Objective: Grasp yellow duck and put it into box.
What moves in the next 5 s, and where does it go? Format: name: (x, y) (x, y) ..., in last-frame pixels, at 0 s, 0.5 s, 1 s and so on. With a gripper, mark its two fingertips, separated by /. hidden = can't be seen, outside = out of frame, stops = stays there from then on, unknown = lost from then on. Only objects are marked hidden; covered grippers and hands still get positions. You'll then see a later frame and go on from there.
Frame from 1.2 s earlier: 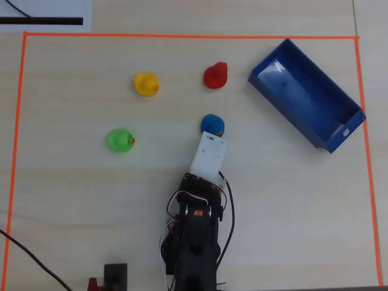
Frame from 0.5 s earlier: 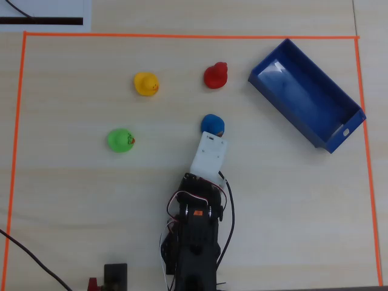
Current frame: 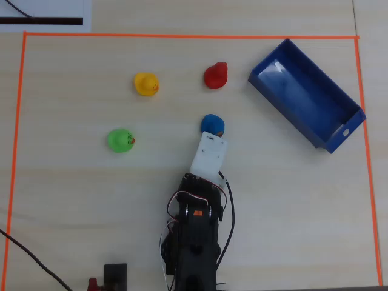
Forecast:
yellow rubber duck: (146, 84) (146, 84) (146, 84) (146, 84) (146, 84) (146, 84) (146, 84) hidden hidden (259, 69) (286, 80)
gripper: (198, 179)/(197, 179) (198, 179)/(197, 179) (198, 179)/(198, 179) (200, 155)/(178, 147) (176, 120)/(148, 104) (167, 103)/(141, 84) (159, 98)/(135, 79) (156, 92)/(132, 73) (164, 87)/(161, 85) (280, 74)/(278, 70) (291, 89)/(289, 86)

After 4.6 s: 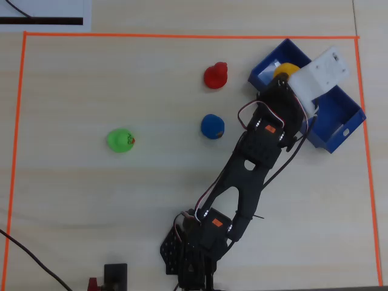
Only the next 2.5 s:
gripper: (290, 84)/(288, 81) (291, 88)/(289, 85) (296, 79)/(288, 65) (280, 89)/(280, 88) (201, 151)/(201, 151) (195, 174)/(195, 174)

